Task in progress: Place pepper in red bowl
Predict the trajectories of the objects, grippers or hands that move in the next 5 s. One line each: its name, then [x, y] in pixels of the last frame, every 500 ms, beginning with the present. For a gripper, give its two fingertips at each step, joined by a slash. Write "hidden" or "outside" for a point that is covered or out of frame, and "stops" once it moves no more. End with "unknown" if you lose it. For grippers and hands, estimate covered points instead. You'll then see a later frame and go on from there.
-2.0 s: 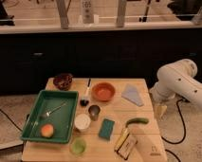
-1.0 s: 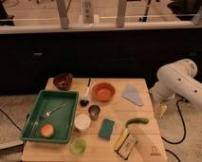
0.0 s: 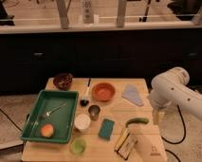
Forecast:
robot's right gripper: [156, 125]/[148, 102] [151, 130]/[143, 108] [149, 134]/[140, 111] [148, 135]/[138, 113] [146, 136]/[136, 114] [144, 137]/[134, 115] [144, 138]/[134, 116] [143, 139]/[132, 118] [143, 141]/[131, 120] [142, 142]/[130, 122] [141, 143]/[128, 123]

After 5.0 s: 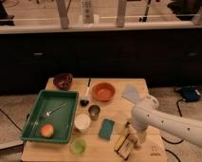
green pepper: [137, 121] [137, 121] [137, 121] [137, 121] [138, 122] [140, 123] [142, 124] [140, 120] [137, 116] [135, 112] [133, 108]
robot's right gripper: [141, 143]/[128, 123] [141, 144]/[127, 124] [142, 143]/[129, 123] [144, 137]/[133, 118] [141, 130]/[135, 121] [139, 125]/[138, 124] [143, 124]/[142, 122] [144, 119]/[143, 118] [142, 113]/[141, 111] [140, 106]/[140, 105] [137, 102]/[136, 101]

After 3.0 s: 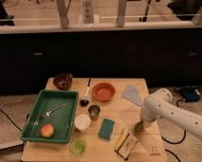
green pepper: [142, 124] [140, 120] [137, 116] [135, 112] [133, 108] [131, 104] [129, 100] [127, 96] [125, 92] [122, 88] [120, 84]
robot's right gripper: [143, 124]/[142, 122] [144, 119]/[143, 118] [142, 113]/[141, 111] [140, 106]/[140, 105] [137, 102]/[136, 101] [134, 98]/[133, 96] [131, 94]/[130, 93] [128, 91]/[127, 90] [126, 88]/[125, 87] [122, 87]/[122, 86] [119, 86]/[119, 85]

